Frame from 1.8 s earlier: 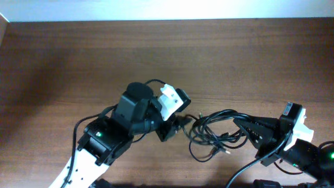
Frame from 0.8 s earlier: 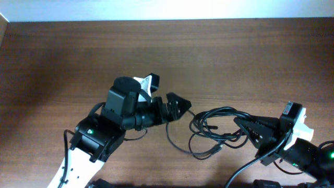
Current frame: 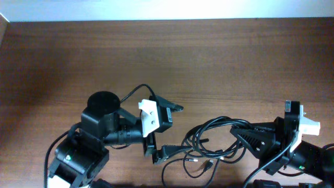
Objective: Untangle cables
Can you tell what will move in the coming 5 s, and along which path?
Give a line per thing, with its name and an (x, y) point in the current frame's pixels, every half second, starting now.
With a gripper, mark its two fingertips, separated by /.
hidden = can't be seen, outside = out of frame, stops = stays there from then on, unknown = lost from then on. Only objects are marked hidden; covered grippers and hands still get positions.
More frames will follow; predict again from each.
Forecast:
tangled black cables: (210, 146) (208, 138) (196, 116) (196, 111) (221, 122) (232, 125) (234, 124) (232, 124) (231, 124) (223, 130) (217, 140)
robot's left gripper: (183, 110)/(191, 147) (203, 130)/(203, 130) (183, 105)/(183, 105) (194, 108)/(194, 108) (224, 126)/(224, 126) (230, 128)/(230, 128) (238, 127)/(238, 127) (184, 113)/(184, 113) (160, 116)/(167, 127) (166, 112)/(178, 149) (210, 123)/(205, 159)
robot's right gripper: (233, 127)/(233, 127) (232, 128)/(232, 127) (226, 135)/(239, 112) (222, 154)/(234, 116) (223, 146)/(234, 119) (225, 141)/(231, 125) (228, 134)/(228, 134) (232, 122)/(232, 122) (244, 108)/(244, 108) (239, 112)/(239, 112) (231, 127)/(231, 127)

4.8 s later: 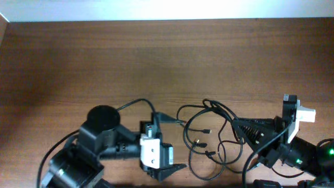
tangled black cables: (215, 137) (218, 145) (218, 146) (217, 147) (215, 146) (207, 142) (194, 142) (194, 140) (185, 138) (186, 138) (189, 136)
robot's left gripper: (185, 123)/(185, 164) (224, 118)/(219, 152) (240, 137)/(233, 162) (229, 131)/(228, 141) (226, 135)/(226, 135) (204, 146)/(204, 146) (188, 186)/(188, 186) (183, 178)/(183, 178) (179, 159)/(179, 159) (192, 153)/(192, 153) (195, 143)/(195, 143)
robot's right gripper: (233, 121)/(233, 121) (230, 131)/(230, 131) (230, 132)/(230, 132) (230, 129)/(230, 129) (230, 127)/(230, 127) (226, 103)/(226, 103) (223, 91)/(223, 91) (223, 90)/(223, 90) (223, 98)/(221, 92) (203, 122)/(196, 107) (195, 121)/(194, 119)

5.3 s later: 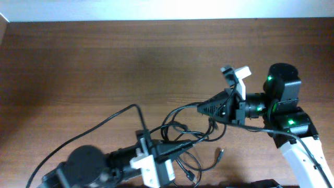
tangled black cables: (190, 135) (187, 124) (188, 115) (188, 115) (188, 115) (188, 115) (188, 115) (188, 115) (188, 115) (188, 115) (185, 116)
robot's left gripper: (191, 143)/(191, 143) (174, 130)/(180, 144) (163, 121)/(180, 160) (133, 97)/(163, 108) (128, 91)/(153, 99) stops
robot's right gripper: (199, 109)/(198, 108) (204, 101)/(204, 101) (204, 105)/(204, 96) (214, 98)/(233, 100) (223, 108)/(245, 105) (221, 110)/(243, 110) (219, 106)/(241, 106) (217, 106)/(238, 109) (206, 88)/(223, 98) (186, 84)/(200, 94) (192, 96)/(192, 96)

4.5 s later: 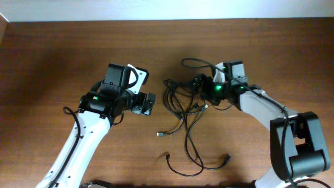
tangled black cables: (188, 115) (185, 116) (193, 126) (200, 137) (203, 144) (201, 142) (205, 134) (204, 125) (188, 115) (184, 108) (187, 105)
robot's left gripper: (130, 92)/(154, 101) (130, 92)/(154, 101) (130, 92)/(154, 101) (130, 92)/(154, 101) (181, 106)/(182, 126) (199, 125)/(199, 125) (185, 100)/(185, 101) (198, 102)/(198, 103) (164, 96)/(165, 97) (179, 98)/(179, 99) (184, 104)/(184, 105)
robot's right gripper: (186, 84)/(200, 94) (192, 96)/(192, 96) (224, 110)/(224, 110) (223, 138)/(223, 138) (222, 139)/(222, 139) (219, 144)/(221, 141) (220, 136)/(238, 127) (220, 124)/(240, 122) (214, 118)/(232, 113) (208, 112)/(224, 106) (217, 101)/(236, 105)

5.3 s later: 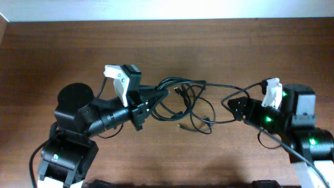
tangled black cables: (188, 102) (175, 98) (200, 90) (219, 85) (204, 93) (189, 100) (196, 118) (209, 137) (211, 131) (207, 132) (207, 135)
robot's left gripper: (166, 89)/(166, 90) (153, 84)/(154, 84) (175, 59)/(176, 59) (211, 72)/(211, 72) (165, 70)/(165, 69) (156, 70)/(157, 70) (196, 114)/(196, 115) (214, 127)/(214, 128) (189, 103)/(202, 141) (176, 101)/(195, 132) (187, 112)/(187, 112)
robot's right gripper: (229, 102)/(247, 107) (230, 114)/(243, 114) (227, 109)/(232, 119) (233, 106)/(233, 107) (223, 106)/(223, 106) (221, 108)/(224, 109) (217, 116)/(229, 106) (218, 124)/(221, 114) (225, 109)/(225, 109) (220, 114)/(220, 114) (218, 125)/(218, 125)

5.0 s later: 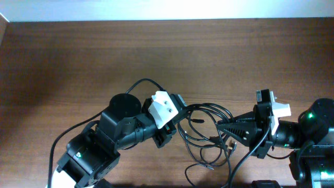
tangled black cables: (207, 135) (197, 127) (196, 116) (210, 102) (198, 90) (159, 96) (162, 102) (154, 100) (154, 100) (157, 96) (160, 91)
robot's left gripper: (187, 112)/(187, 112) (170, 110)/(170, 110) (161, 83)/(161, 83) (207, 81)/(207, 81) (130, 77)/(130, 77) (121, 64)/(121, 64) (127, 68)/(149, 68) (93, 105)/(121, 102) (136, 118)/(143, 120) (138, 79)/(138, 79) (134, 72)/(134, 72)
robot's right gripper: (218, 125)/(218, 125) (228, 109)/(234, 106) (218, 109)/(228, 103) (218, 97)/(231, 92) (250, 87)/(262, 93) (249, 89)/(260, 96) (247, 91)/(258, 98) (220, 102)/(235, 100) (221, 102)/(236, 99) (221, 101)/(236, 98) (203, 117)/(212, 98)

